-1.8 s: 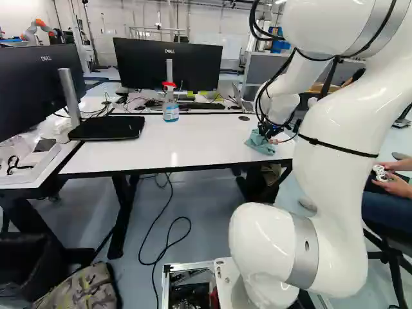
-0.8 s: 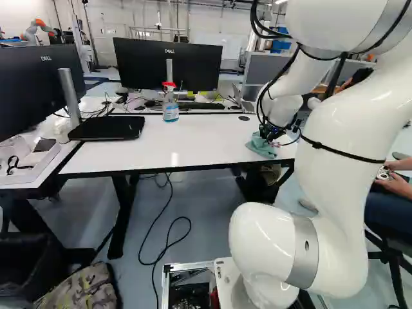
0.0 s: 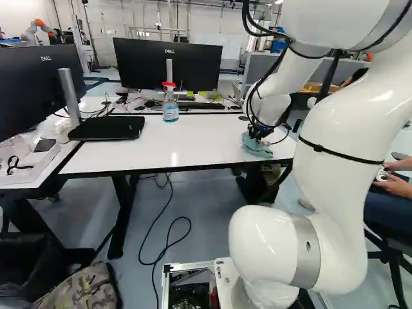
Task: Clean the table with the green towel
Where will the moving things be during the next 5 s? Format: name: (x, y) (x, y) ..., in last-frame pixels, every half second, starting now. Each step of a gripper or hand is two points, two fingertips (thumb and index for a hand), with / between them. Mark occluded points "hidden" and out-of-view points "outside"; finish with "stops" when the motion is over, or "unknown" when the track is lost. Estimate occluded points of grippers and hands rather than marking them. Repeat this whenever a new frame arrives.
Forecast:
green towel: (256, 145) (255, 140) (259, 140) (262, 141) (261, 143) (258, 145) (254, 144) (251, 144) (247, 144) (238, 139) (230, 134)
human hand on the left: (384, 167)/(376, 167) (378, 167)/(370, 170) (378, 167)/(370, 171) (379, 167)/(371, 171) (380, 171)/(373, 175) (382, 178)/(377, 185) outside outside outside outside outside
human hand on the right: (386, 175)/(373, 182) (387, 173)/(371, 183) (390, 174)/(372, 183) (391, 176)/(373, 184) (393, 181)/(377, 189) (399, 188)/(383, 198) (401, 187)/(386, 197) (402, 184)/(389, 192) (403, 180)/(391, 188) (401, 182)/(390, 190) (398, 183)/(389, 191)
robot's right gripper: (252, 140)/(254, 141) (253, 136)/(256, 137) (259, 135)/(262, 135) (266, 137)/(269, 138) (263, 141)/(265, 141) (254, 141)/(257, 141) (248, 138)/(251, 138) (248, 135)/(251, 136) (244, 137)/(246, 137) (236, 134)/(239, 134) (227, 127)/(229, 127)

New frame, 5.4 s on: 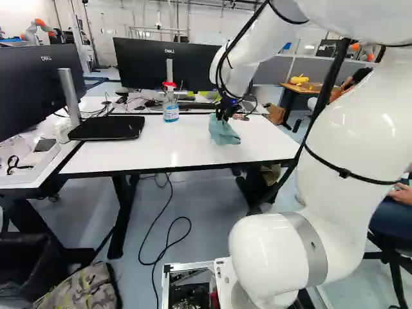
green towel: (223, 131) (214, 130) (204, 129) (194, 130) (191, 141) stops
human hand on the right: (397, 185)/(388, 192) (394, 183)/(383, 191) (395, 182)/(381, 190) (395, 182)/(377, 188) (397, 180)/(379, 187) (395, 181)/(378, 188) (391, 180)/(381, 186) (395, 181)/(388, 186) outside outside outside
robot's right gripper: (219, 124)/(222, 124) (209, 123)/(212, 123) (199, 123)/(202, 123) (189, 123)/(192, 122) (184, 123)/(194, 122) (177, 122)/(202, 119) (178, 122)/(203, 120) (182, 124)/(207, 122) (187, 127)/(212, 125) (195, 131)/(220, 129) (202, 135)/(228, 134)

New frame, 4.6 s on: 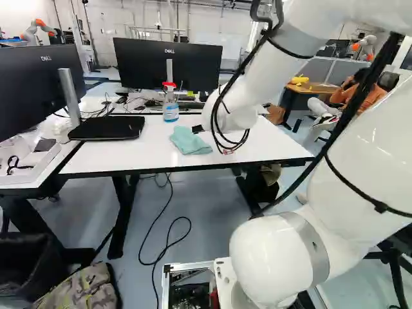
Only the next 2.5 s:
robot's right gripper: (197, 132)/(222, 130) (203, 136)/(230, 135) (208, 139)/(235, 138) (211, 141)/(238, 140) (211, 141)/(239, 141) unknown

